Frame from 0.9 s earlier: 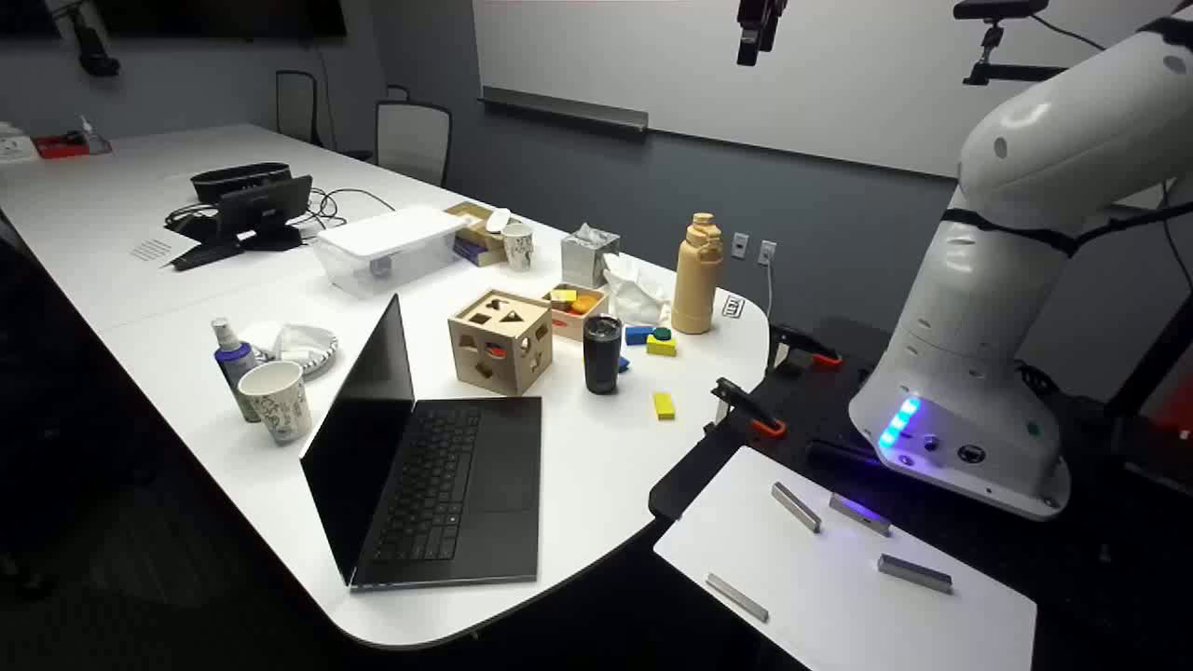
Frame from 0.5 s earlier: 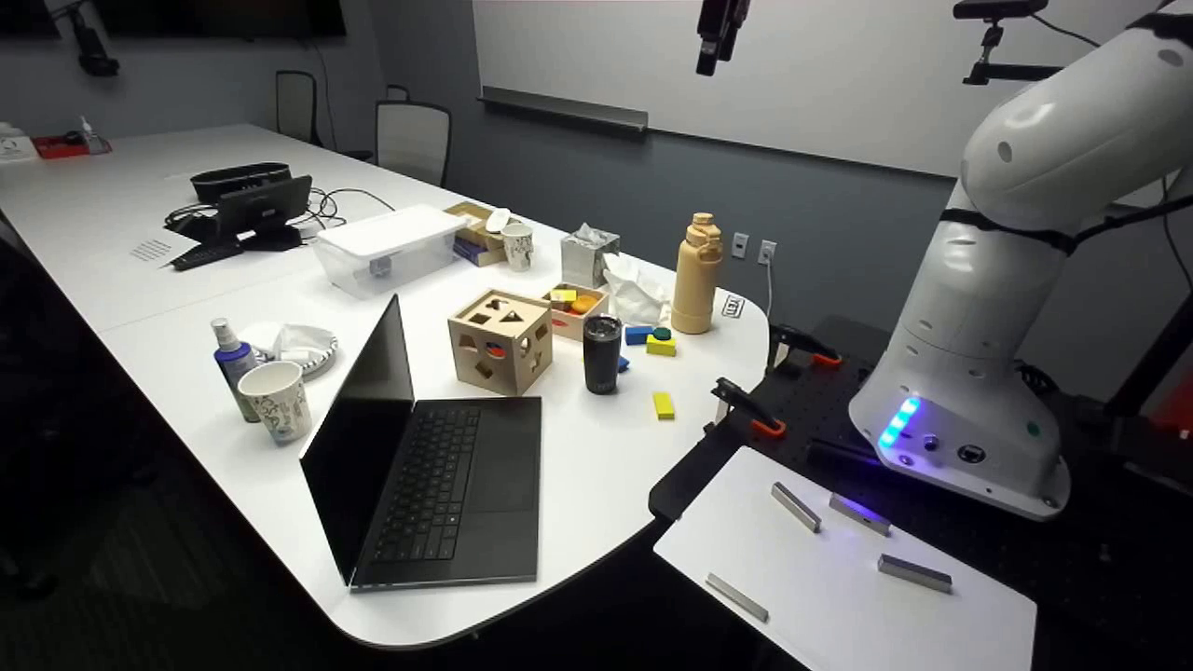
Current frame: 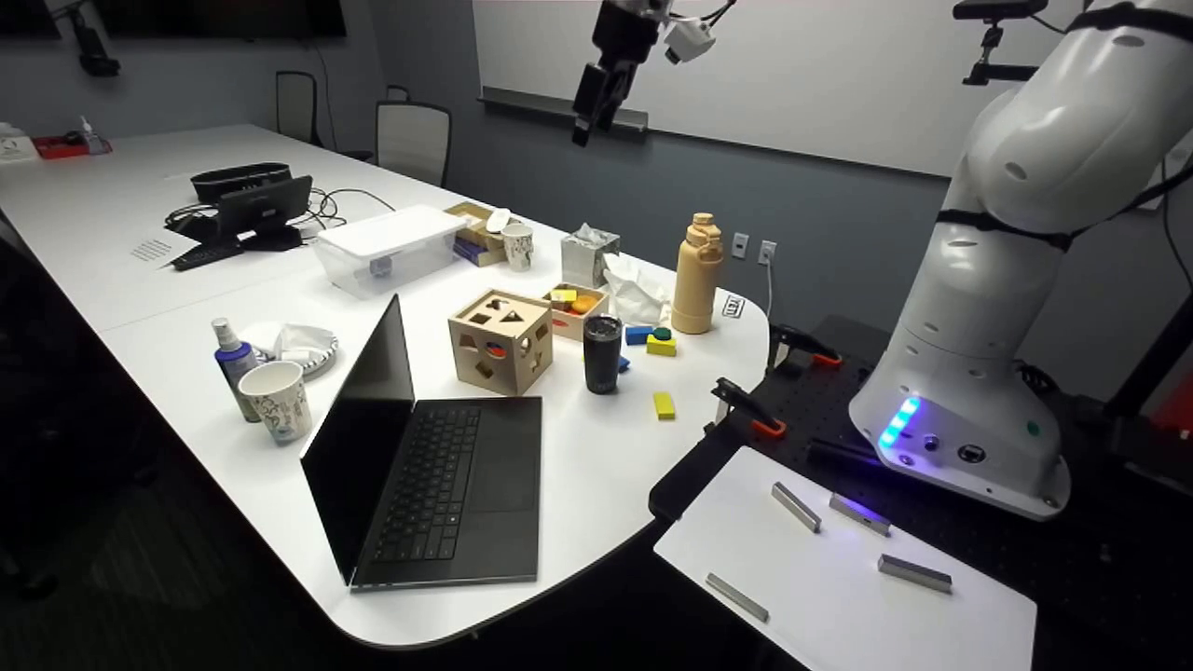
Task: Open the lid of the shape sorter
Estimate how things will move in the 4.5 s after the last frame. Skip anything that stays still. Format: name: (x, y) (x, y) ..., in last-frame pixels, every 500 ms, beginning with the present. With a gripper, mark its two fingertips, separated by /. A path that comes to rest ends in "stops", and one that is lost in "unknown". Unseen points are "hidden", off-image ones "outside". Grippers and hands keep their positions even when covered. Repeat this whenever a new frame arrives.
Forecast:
wooden lid with shape cutouts: (501, 313) (501, 313) (501, 313) (501, 313) (502, 313) (509, 316) (523, 320) (539, 325) stops
gripper: (600, 127)/(579, 143) (545, 236)/(523, 257) (529, 291)/(507, 315) (509, 292)/(485, 314) (504, 293)/(479, 314) (507, 300)/(483, 321) (527, 308)/(503, 330) (544, 314)/(522, 337) (542, 313)/(520, 335) (524, 298)/(501, 320)

